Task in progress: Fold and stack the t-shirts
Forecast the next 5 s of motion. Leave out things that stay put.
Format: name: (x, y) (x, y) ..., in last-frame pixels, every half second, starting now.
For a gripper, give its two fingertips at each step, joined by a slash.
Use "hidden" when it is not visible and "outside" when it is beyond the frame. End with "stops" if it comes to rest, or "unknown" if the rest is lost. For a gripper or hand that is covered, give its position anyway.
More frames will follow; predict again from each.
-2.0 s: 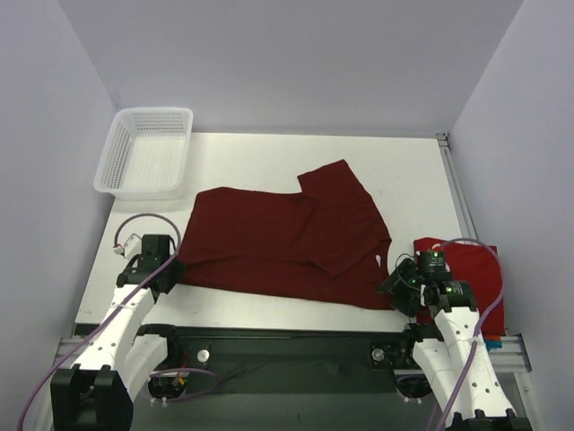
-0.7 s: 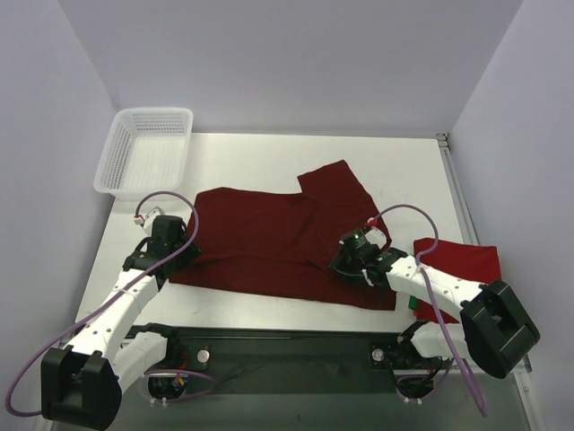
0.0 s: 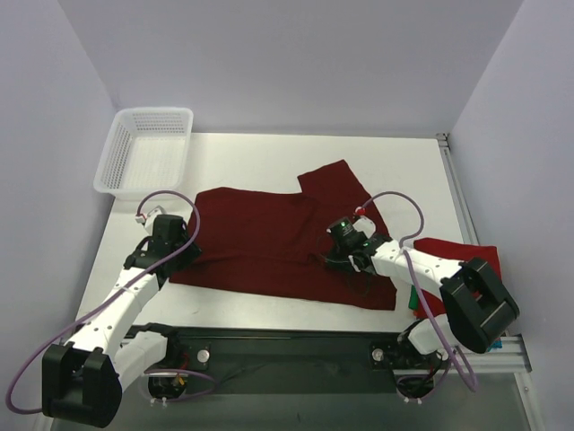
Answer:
robot's left gripper: (190, 257)/(199, 250) (191, 257)/(199, 250) (193, 257)/(202, 250) (231, 254)/(242, 251) (296, 256)/(310, 257) (312, 257)/(326, 258) (319, 251)/(332, 252) (314, 244)/(326, 244) (304, 235)/(316, 233) (243, 187)/(255, 182) (218, 191)/(230, 187)
robot's right gripper: (326, 262)/(329, 264) (315, 248)/(322, 251) (305, 229)/(325, 232) (338, 239)/(356, 244) (357, 248)/(372, 257) (357, 248)/(372, 258) (357, 245)/(371, 254) (355, 233)/(369, 242) (353, 217)/(367, 227) (361, 209)/(375, 220) (357, 211)/(371, 220)

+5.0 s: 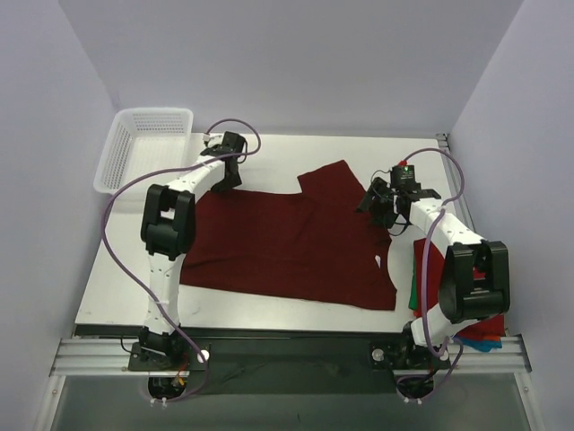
dark red t-shirt: (292, 242) (292, 242) (292, 242) (292, 242) (292, 242) (292, 242) (292, 242) (292, 243) (291, 244) (289, 254) (288, 259)
robot's left gripper: (216, 191)/(229, 187) (208, 182)/(219, 179) (205, 190)/(215, 187) (212, 193)/(212, 193) (212, 194)/(212, 194) (211, 192)/(211, 192) (209, 190)/(218, 186) (216, 192)/(216, 192) (211, 188)/(211, 188) (201, 202)/(201, 202) (198, 215)/(198, 215)
robot's right gripper: (356, 211)/(371, 220) (358, 204)/(372, 213) (360, 198)/(373, 208) (363, 191)/(376, 201) (365, 193)/(373, 199) (367, 198)/(369, 200) (368, 194)/(370, 196) (369, 194)/(371, 196) (375, 194)/(377, 196) (381, 217)/(384, 219) (382, 240)/(385, 242)

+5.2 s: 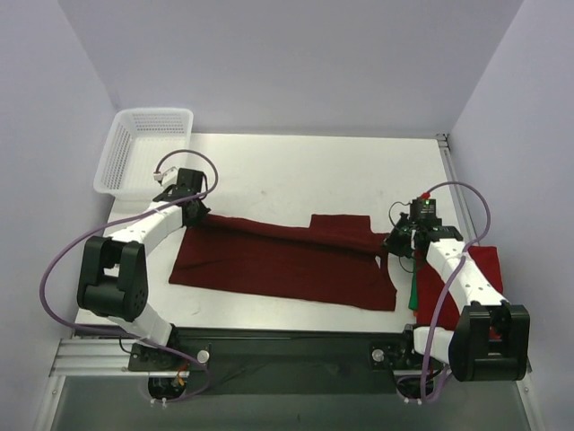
robot's left gripper: (198, 217)/(198, 217) (196, 228)/(196, 228) (190, 235)/(198, 229) (199, 215)/(202, 213) (200, 234)/(201, 233) (197, 237)/(198, 237) (198, 236)/(198, 236) (197, 237)/(198, 237) (197, 240)/(197, 240) (195, 239)/(196, 238) (196, 237)/(199, 235)
robot's right gripper: (382, 245)/(384, 247) (380, 257)/(383, 259) (375, 256)/(387, 265) (368, 244)/(382, 253) (364, 230)/(378, 239) (361, 216)/(374, 224) (359, 218)/(366, 222) (357, 213)/(360, 214) (355, 225)/(358, 226) (355, 260)/(357, 261) (349, 287)/(351, 288)

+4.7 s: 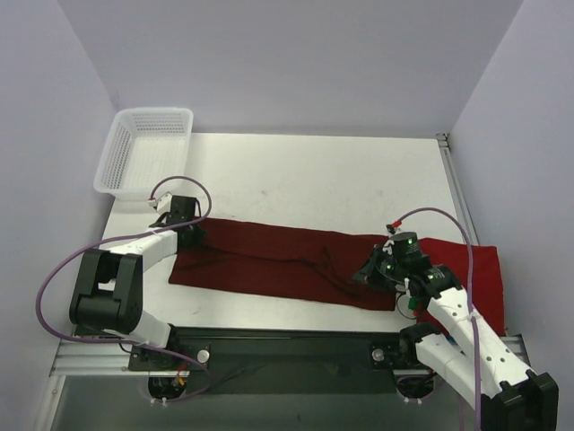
robot's left gripper: (196, 238)/(197, 237) (197, 236)/(201, 233) (228, 233)/(240, 228) (293, 247)/(305, 247) (311, 254)/(319, 255) (308, 257)/(316, 258) (309, 262)/(311, 262) (301, 286)/(302, 286) (297, 294)/(297, 294) (297, 285)/(299, 284) (297, 270)/(301, 269)
robot's right gripper: (352, 277)/(355, 278) (345, 293)/(348, 294) (344, 296)/(346, 297) (345, 296)/(347, 296) (345, 295)/(348, 296) (346, 296)/(349, 297) (348, 297)/(351, 298) (352, 295)/(355, 296) (354, 298)/(357, 299) (353, 290)/(356, 291) (359, 279)/(363, 279)

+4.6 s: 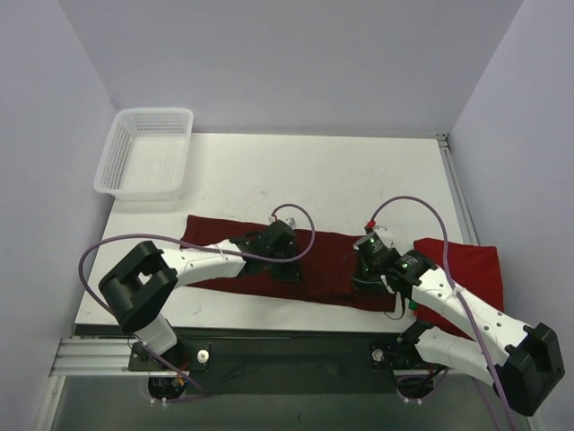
robot's left gripper: (299, 279)/(302, 279) (294, 267)/(299, 266) (290, 282)/(305, 282) (303, 289)/(319, 289) (313, 289)/(314, 289) (299, 287)/(312, 287) (302, 292)/(311, 292) (310, 289)/(310, 289) (313, 269)/(313, 269) (311, 262)/(311, 262) (312, 256)/(312, 255)
robot's right gripper: (353, 284)/(356, 284) (362, 276)/(365, 277) (362, 274)/(366, 275) (361, 274)/(364, 275) (360, 275)/(363, 275) (361, 277)/(364, 278) (361, 278)/(364, 279) (361, 276)/(364, 277) (361, 274)/(364, 275) (365, 269)/(368, 270) (368, 267)/(371, 268)

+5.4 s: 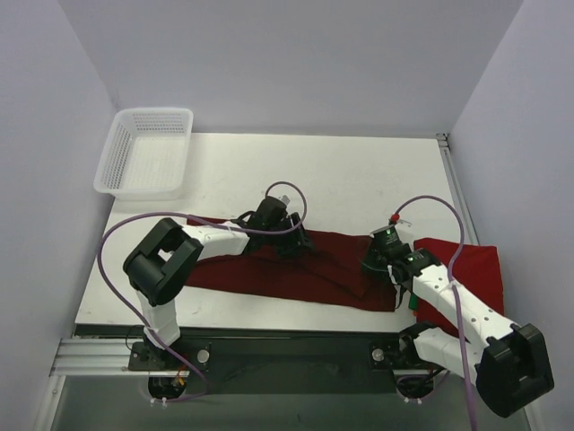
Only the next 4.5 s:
robot's left gripper: (302, 254)/(315, 248) (311, 242)/(317, 242) (311, 260)/(315, 260) (287, 248)/(295, 248) (268, 273)/(273, 274) (269, 273)/(274, 274) (270, 274)/(275, 275) (272, 275)/(277, 276) (309, 266)/(314, 265) (280, 246)/(287, 245)
robot's right gripper: (364, 267)/(379, 273) (349, 272)/(363, 276) (352, 287)/(365, 291) (356, 283)/(370, 288) (347, 250)/(360, 255) (356, 258)/(370, 264) (354, 275)/(368, 281) (354, 270)/(365, 276) (329, 209)/(343, 213) (340, 199)/(360, 202)

